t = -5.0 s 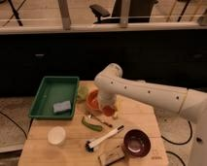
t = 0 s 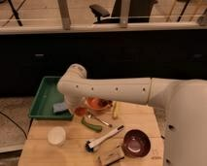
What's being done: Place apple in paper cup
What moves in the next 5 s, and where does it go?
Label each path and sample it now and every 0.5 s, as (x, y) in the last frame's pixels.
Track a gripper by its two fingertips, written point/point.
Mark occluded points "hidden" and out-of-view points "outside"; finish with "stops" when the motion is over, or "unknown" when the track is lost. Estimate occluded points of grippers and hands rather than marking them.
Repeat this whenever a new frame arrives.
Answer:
red apple: (81, 111) (78, 112) (76, 114) (74, 116) (71, 117) (69, 119) (67, 121) (65, 122) (62, 124) (60, 125) (60, 125)
white paper cup: (57, 137) (57, 137) (57, 137) (57, 138) (56, 138) (56, 139) (56, 139) (56, 140) (56, 140) stops
robot's right gripper: (76, 113)/(75, 114) (74, 114)/(72, 115) (70, 116)/(69, 117) (65, 117)/(63, 118) (61, 119)/(60, 120) (59, 121)/(57, 122) (58, 125)/(56, 126) (56, 127)/(55, 128) (56, 129)/(55, 130) (56, 131)/(54, 132) (56, 129)/(54, 130)

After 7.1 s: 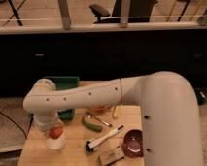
red apple: (56, 132) (55, 134) (52, 136) (56, 141) stops
robot's right gripper: (51, 137)/(49, 139) (58, 133)/(42, 145) (62, 130)/(37, 148) stops

